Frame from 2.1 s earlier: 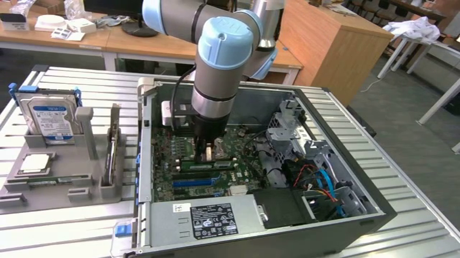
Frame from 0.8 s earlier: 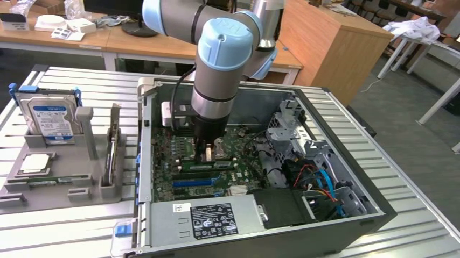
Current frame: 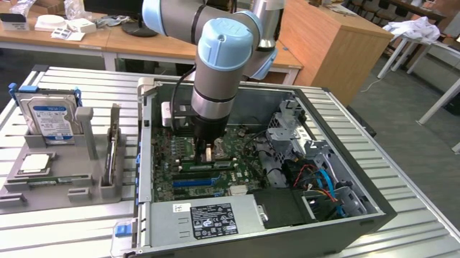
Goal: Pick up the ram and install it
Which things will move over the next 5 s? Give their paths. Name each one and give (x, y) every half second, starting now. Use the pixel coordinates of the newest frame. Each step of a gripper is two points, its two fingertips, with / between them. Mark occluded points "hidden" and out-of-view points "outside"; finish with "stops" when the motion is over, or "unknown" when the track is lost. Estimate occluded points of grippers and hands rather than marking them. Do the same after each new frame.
gripper: (198, 164)/(198, 164) (198, 163)/(198, 163) (199, 159)/(199, 159) (200, 154)/(200, 154) (201, 147)/(201, 147) (203, 140)/(203, 141) (203, 136)/(203, 136) (204, 131)/(204, 131) (205, 127)/(205, 127) (206, 123)/(206, 124) (206, 123)/(206, 124)

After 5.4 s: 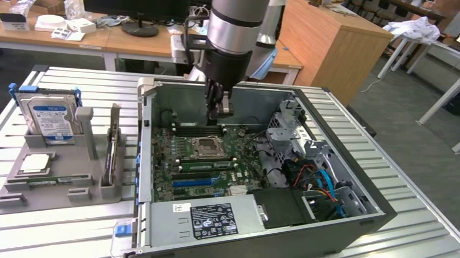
gripper: (210, 123)/(210, 124) (216, 123)/(216, 124) (221, 124)/(221, 124) stops

